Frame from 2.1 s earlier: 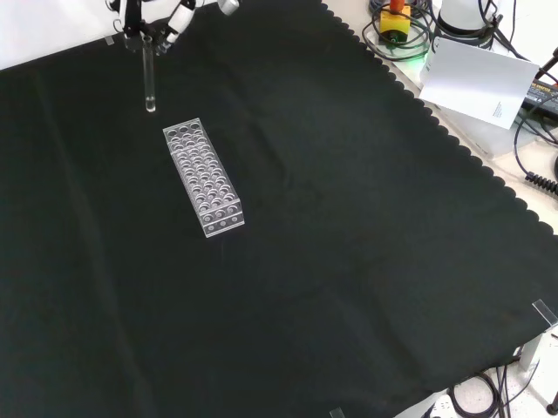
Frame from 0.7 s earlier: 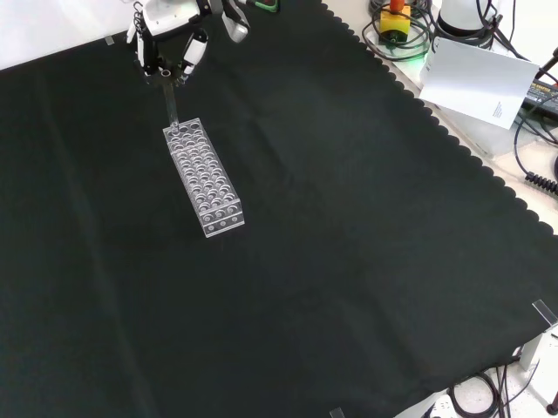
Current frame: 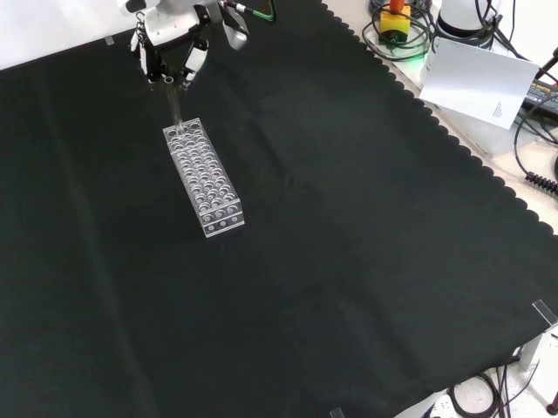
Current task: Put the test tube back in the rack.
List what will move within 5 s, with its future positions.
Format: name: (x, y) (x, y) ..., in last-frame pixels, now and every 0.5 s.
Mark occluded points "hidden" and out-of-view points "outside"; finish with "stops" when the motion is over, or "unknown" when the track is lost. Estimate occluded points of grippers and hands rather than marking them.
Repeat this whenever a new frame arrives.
clear glass test tube: (174, 107) (171, 113) (168, 118) (168, 118) (168, 117) (169, 117) (169, 117) (172, 119) (174, 120) (174, 122) (175, 125)
robot's hand: (175, 80) (169, 84) (167, 92) (168, 94) (167, 88) (167, 87) (168, 89) (171, 91) (174, 94) (176, 96) (176, 99)

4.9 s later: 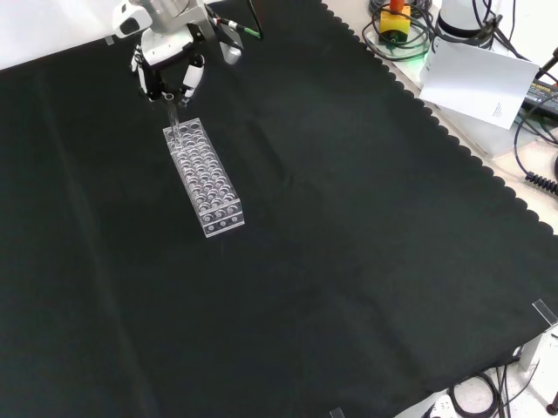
clear glass test tube: (174, 124) (176, 129) (179, 134) (180, 134) (180, 136) (178, 133) (182, 138) (186, 143) (190, 148) (193, 152) (194, 154)
clear plastic test tube rack: (203, 178) (203, 178) (203, 178) (203, 178) (203, 178) (203, 178) (208, 181) (212, 184) (216, 187) (221, 189) (222, 191)
robot's hand: (175, 98) (178, 104) (182, 112) (185, 117) (186, 121) (180, 118) (170, 116) (180, 122) (194, 134) (198, 140) (199, 144)

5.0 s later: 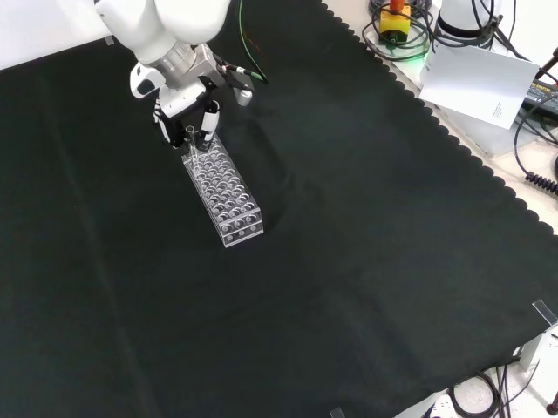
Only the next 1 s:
robot's hand: (199, 144) (179, 158) (161, 153)

